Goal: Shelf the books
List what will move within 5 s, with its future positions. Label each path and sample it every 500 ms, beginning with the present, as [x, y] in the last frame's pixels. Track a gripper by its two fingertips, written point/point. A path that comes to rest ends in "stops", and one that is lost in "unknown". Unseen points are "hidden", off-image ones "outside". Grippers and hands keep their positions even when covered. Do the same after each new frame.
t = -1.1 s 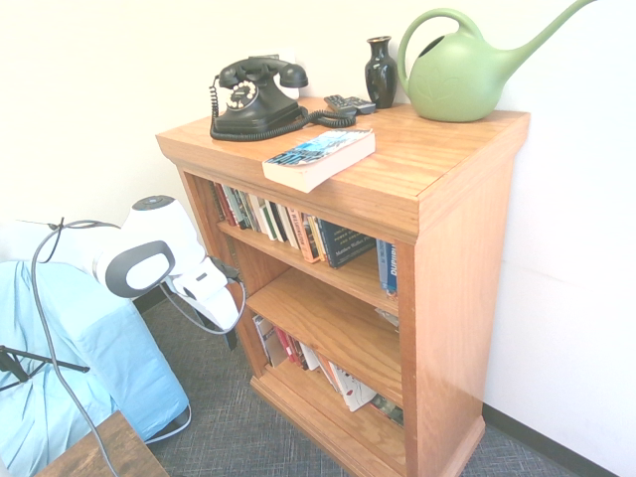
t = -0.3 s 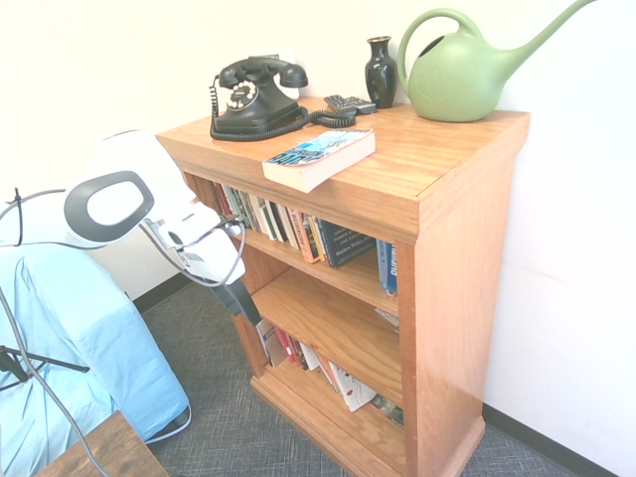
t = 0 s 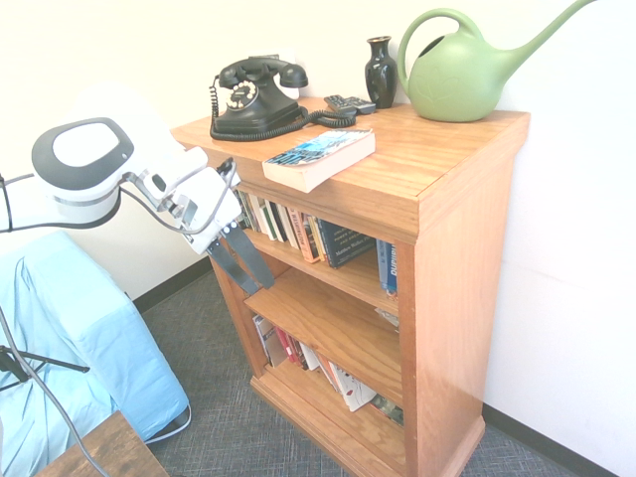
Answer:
blue paperback book: [320, 158] [320, 158] [320, 158] [320, 158] [320, 158] [320, 158] [321, 157] [323, 155] [296, 175] [262, 199] [239, 223]
gripper: [277, 275]/[262, 281] [267, 205]/[261, 237] [267, 177]/[266, 217] [297, 167]/[294, 208] [300, 150]/[298, 193] [311, 140]/[308, 185] [312, 141]/[310, 183] [312, 155]/[311, 177] [308, 162]/[307, 171] [257, 183]/[257, 189] [224, 275]/[223, 277]

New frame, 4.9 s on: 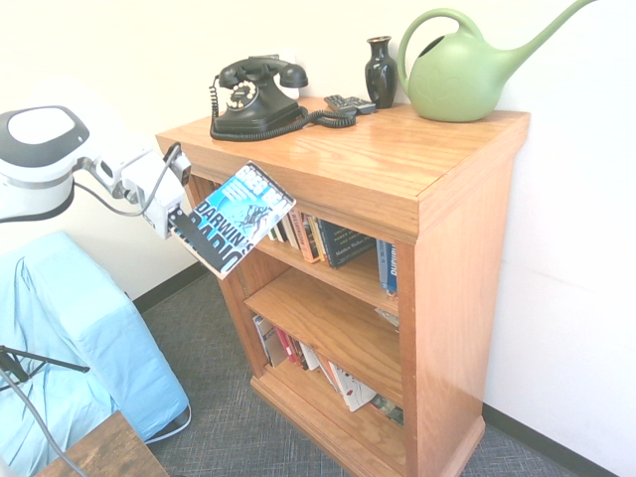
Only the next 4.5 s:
blue paperback book: [235, 219] [258, 239] [281, 259] [301, 274] [310, 266] [318, 258] [324, 252] [332, 251] stops
gripper: [227, 253]/[226, 255] [237, 323]/[235, 322] [276, 314]/[273, 313] [300, 300]/[296, 300] [310, 287]/[305, 286] [320, 283]/[315, 283] [320, 277]/[315, 275] [330, 274]/[325, 273] [334, 271]/[330, 270] [333, 270]/[328, 269]

